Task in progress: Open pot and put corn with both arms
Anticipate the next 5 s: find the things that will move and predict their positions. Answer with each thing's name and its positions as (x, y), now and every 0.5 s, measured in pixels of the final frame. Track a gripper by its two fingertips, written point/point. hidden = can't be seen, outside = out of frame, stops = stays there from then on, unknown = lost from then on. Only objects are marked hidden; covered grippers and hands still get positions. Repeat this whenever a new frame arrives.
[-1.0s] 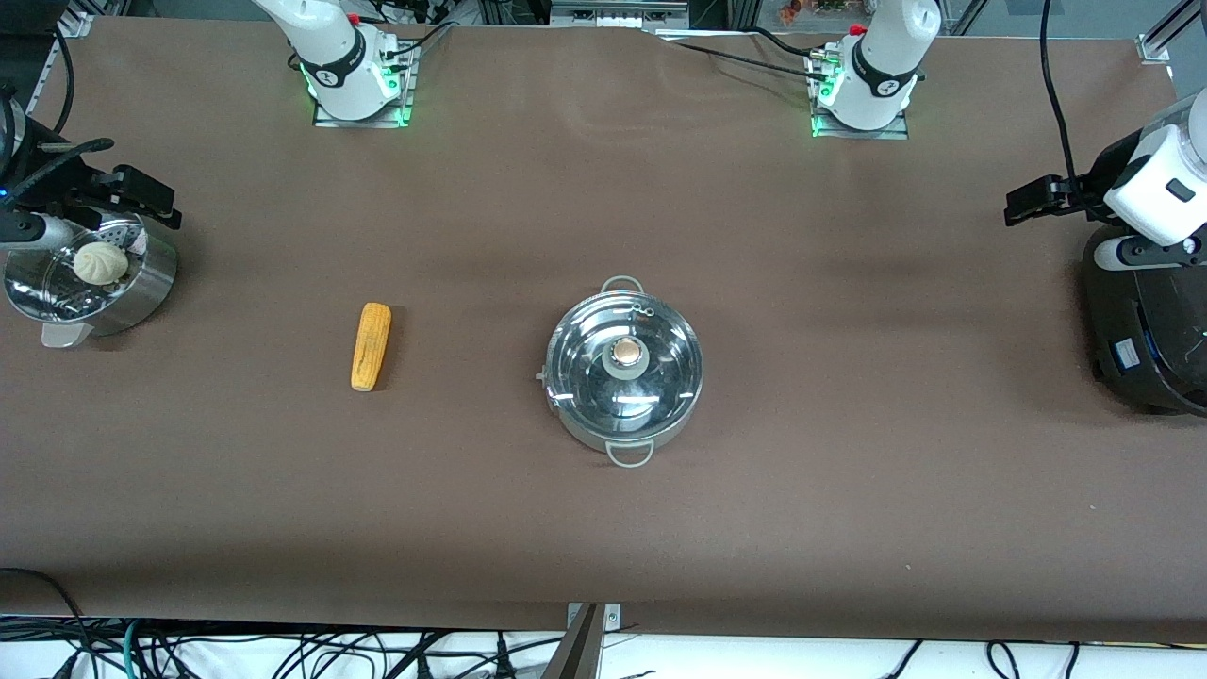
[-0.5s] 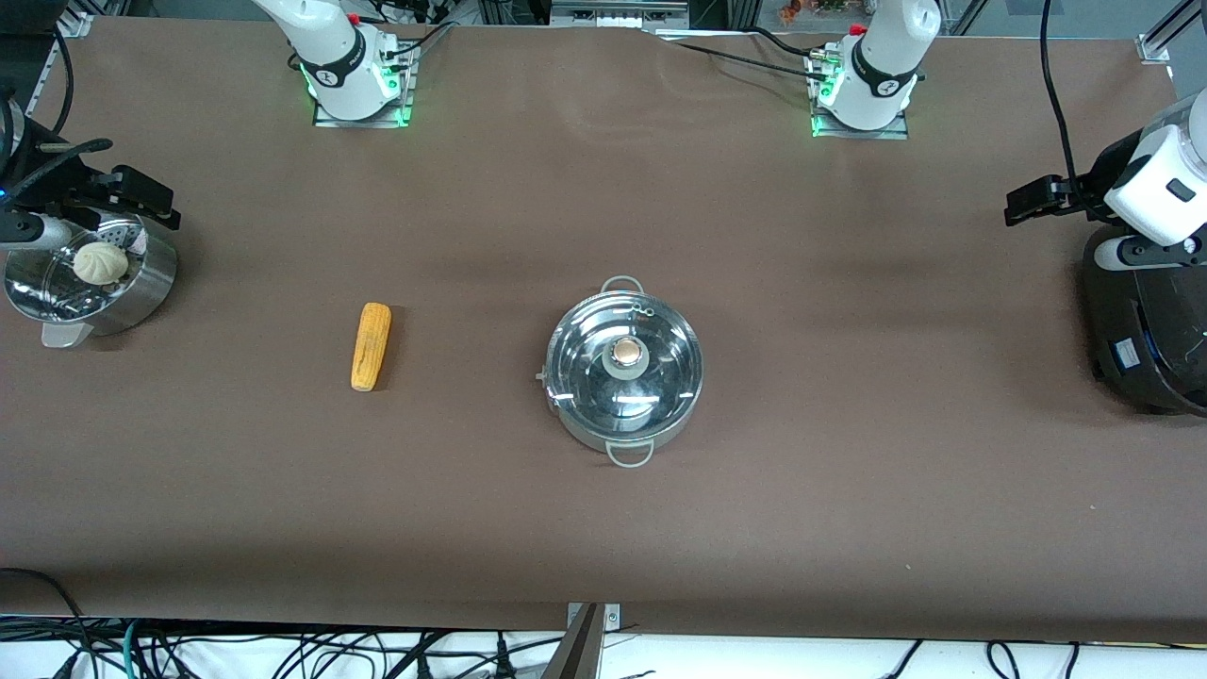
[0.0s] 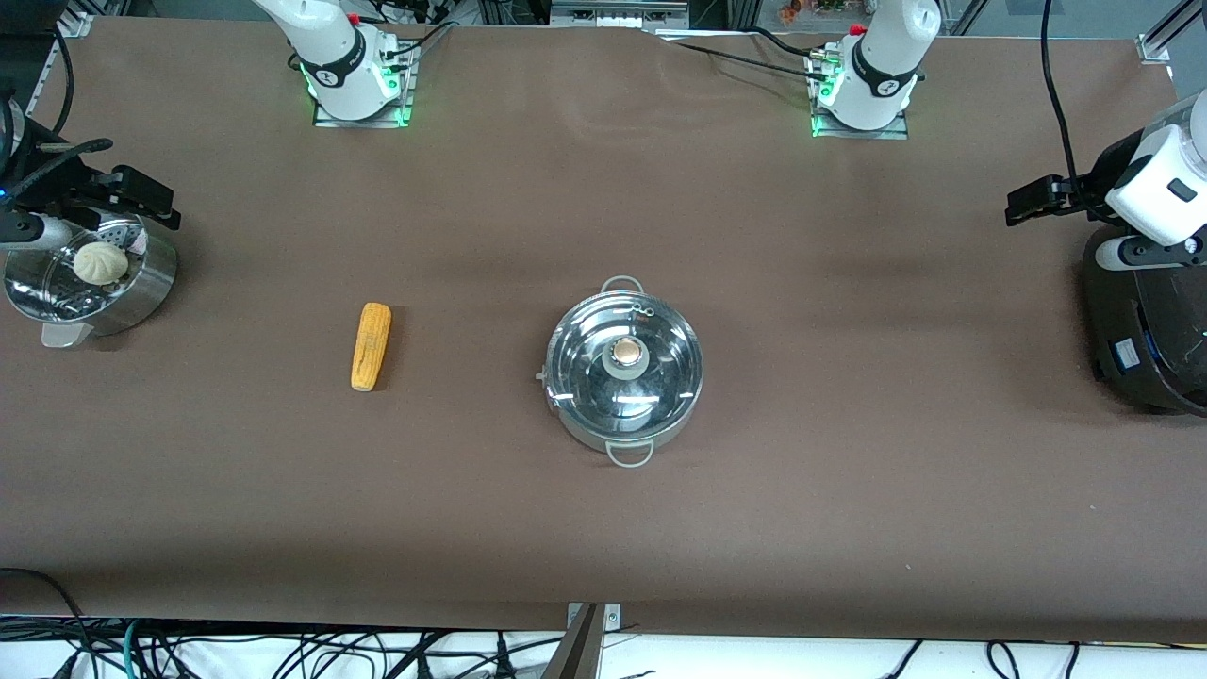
yellow corn cob: (372, 347) (372, 347) (372, 347) (372, 347) (372, 347) (372, 347) (372, 347) (372, 347) (372, 347) (357, 345) (428, 329)
glass pot lid with knob: (624, 362) (624, 362) (624, 362) (624, 362) (624, 362) (624, 362) (624, 362) (624, 362) (656, 360) (844, 326) (876, 335)
robot's left gripper: (1010, 218)/(1085, 213) (1010, 218)/(1086, 213) (1012, 230)/(1087, 226) (941, 263)/(1008, 260) (734, 311)/(797, 288) (610, 362)/(661, 334) (605, 371)/(652, 343) (607, 362)/(633, 348) (633, 359)/(662, 345) (846, 320)/(880, 314) (881, 333)/(910, 333)
robot's right gripper: (102, 224)/(174, 223) (107, 224)/(179, 223) (107, 224)/(180, 223) (107, 224)/(180, 222) (125, 232)/(195, 230) (207, 269)/(268, 273) (298, 302)/(352, 309) (329, 332)/(378, 339) (349, 340)/(382, 344) (349, 341)/(371, 343) (388, 318)/(405, 317)

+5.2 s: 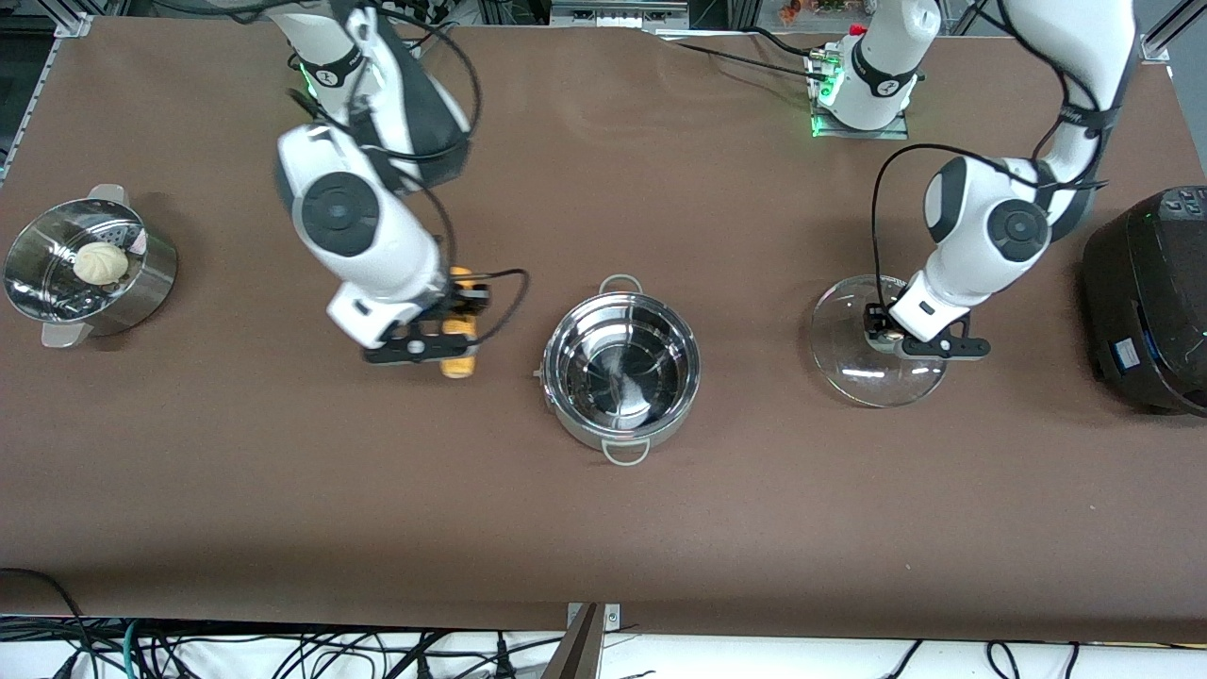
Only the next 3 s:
yellow corn cob: (458, 323) (576, 360) (608, 379) (624, 375) (640, 372) stops
robot's left gripper: (873, 335)/(900, 335) (863, 333)/(892, 333) (898, 308)/(956, 309) (995, 238)/(1072, 238) (1003, 244)/(1079, 243) stops
robot's right gripper: (445, 318)/(462, 316) (582, 362)/(597, 364) (589, 366)/(621, 373) (535, 337)/(589, 351) (371, 343)/(438, 346) (152, 279)/(228, 278) (101, 238)/(178, 235)

